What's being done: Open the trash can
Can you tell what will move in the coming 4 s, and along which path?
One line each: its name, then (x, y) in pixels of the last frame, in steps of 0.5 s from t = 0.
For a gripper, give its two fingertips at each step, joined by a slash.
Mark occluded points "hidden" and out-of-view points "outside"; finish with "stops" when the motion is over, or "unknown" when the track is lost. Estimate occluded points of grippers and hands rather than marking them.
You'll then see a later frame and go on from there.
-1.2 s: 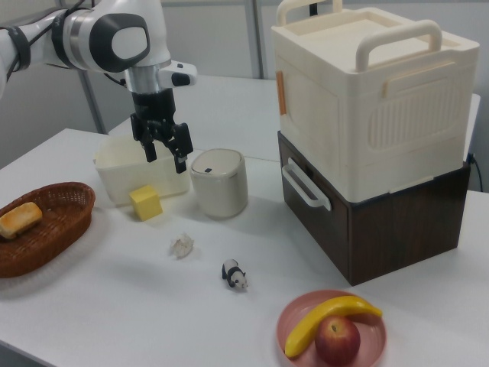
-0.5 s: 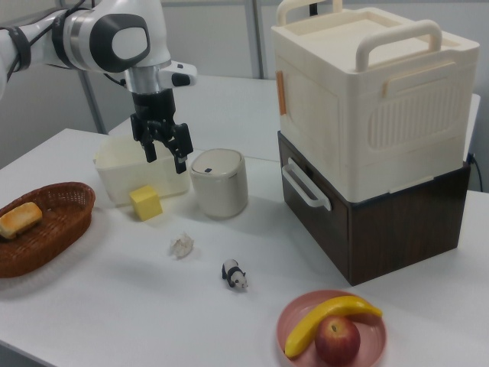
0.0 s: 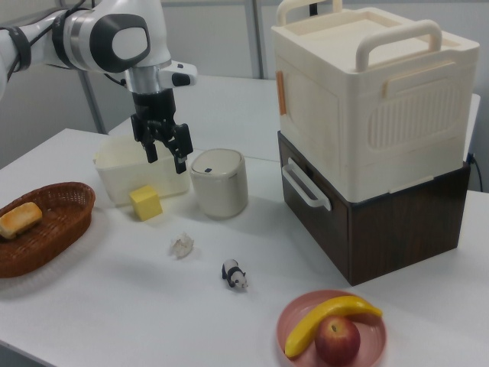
gripper: (154, 161)/(181, 171) (177, 155)/(193, 162) (201, 150)/(205, 152) (203, 155)/(207, 157) (204, 161)/(208, 162) (205, 166)/(209, 168) (185, 159)/(199, 164) (164, 152)/(190, 160) (151, 147)/(183, 157)

